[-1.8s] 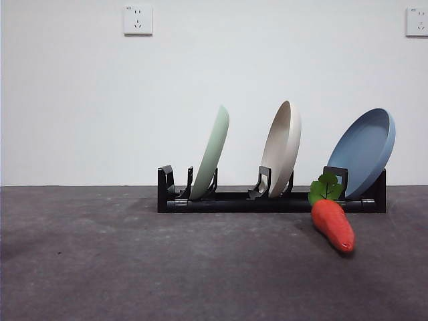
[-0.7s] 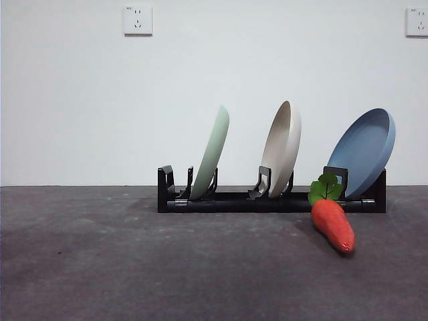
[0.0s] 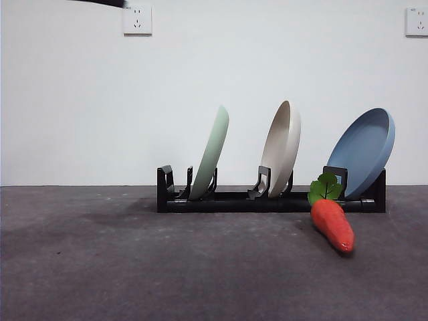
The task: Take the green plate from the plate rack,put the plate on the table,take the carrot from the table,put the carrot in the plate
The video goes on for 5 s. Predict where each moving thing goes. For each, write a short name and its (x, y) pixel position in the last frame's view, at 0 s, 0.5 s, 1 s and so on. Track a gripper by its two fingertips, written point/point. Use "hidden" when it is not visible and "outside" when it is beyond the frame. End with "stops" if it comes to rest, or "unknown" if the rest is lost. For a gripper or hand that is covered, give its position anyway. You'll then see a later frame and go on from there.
green plate: (210, 153) (210, 153) (210, 153) (209, 153) (213, 135) (186, 58) (183, 85) (199, 199) (204, 232) stops
left gripper: outside (198, 101)/(237, 90) (205, 124)/(237, 117) (219, 128)/(229, 128) (225, 108)/(230, 109) outside (205, 86)/(211, 93) (205, 197)/(211, 210) (200, 243)/(214, 259) (203, 74)/(223, 82) outside
right gripper: outside outside outside outside outside outside outside outside outside (354, 84)/(416, 124) (310, 176)/(373, 192)

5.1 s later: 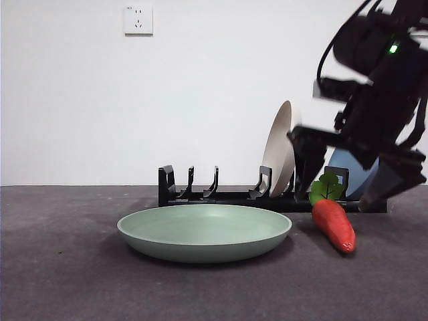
orange carrot with green leaves: (332, 214) (336, 217) (298, 165) (215, 178) (214, 213) stops
right gripper: (298, 201)/(361, 209) (308, 219)/(349, 216) (273, 171)/(306, 167) (190, 181)/(225, 181) (190, 225)/(226, 220) (254, 82)/(319, 113) outside outside outside outside outside

